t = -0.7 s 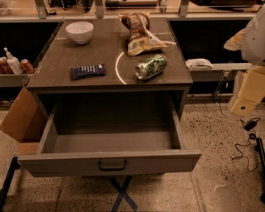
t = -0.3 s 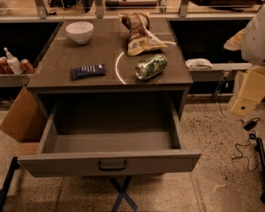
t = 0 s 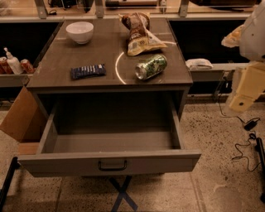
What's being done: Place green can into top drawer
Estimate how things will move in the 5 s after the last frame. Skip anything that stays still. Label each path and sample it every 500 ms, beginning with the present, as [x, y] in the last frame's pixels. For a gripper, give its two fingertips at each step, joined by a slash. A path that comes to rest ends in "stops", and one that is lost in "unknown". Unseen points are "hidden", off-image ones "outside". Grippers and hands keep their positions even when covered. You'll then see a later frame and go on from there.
robot gripper with yellow fingers: [222, 43]/[228, 114] [190, 42]/[205, 103] [178, 41]/[196, 99] [176, 42]/[195, 98] [170, 42]/[191, 95] [163, 42]/[185, 91] [157, 42]/[179, 88] [152, 43]/[171, 87] [148, 49]/[164, 85] [146, 58]/[156, 82] [146, 61]/[154, 79]

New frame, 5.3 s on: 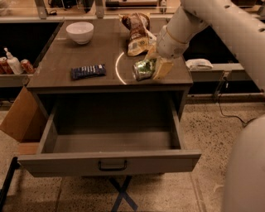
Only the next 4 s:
green can: [149, 68] [147, 70] [145, 78] [142, 88] [135, 106] [131, 121] [132, 130] [136, 134] [141, 134]
robot gripper with yellow fingers: [145, 60]/[154, 79] [142, 62]/[153, 82] [140, 69]/[150, 90] [137, 79]/[147, 99] [131, 98]/[140, 117] [127, 113]/[136, 132] [130, 122]/[137, 140] [133, 125]/[139, 143] [139, 123]/[143, 142]

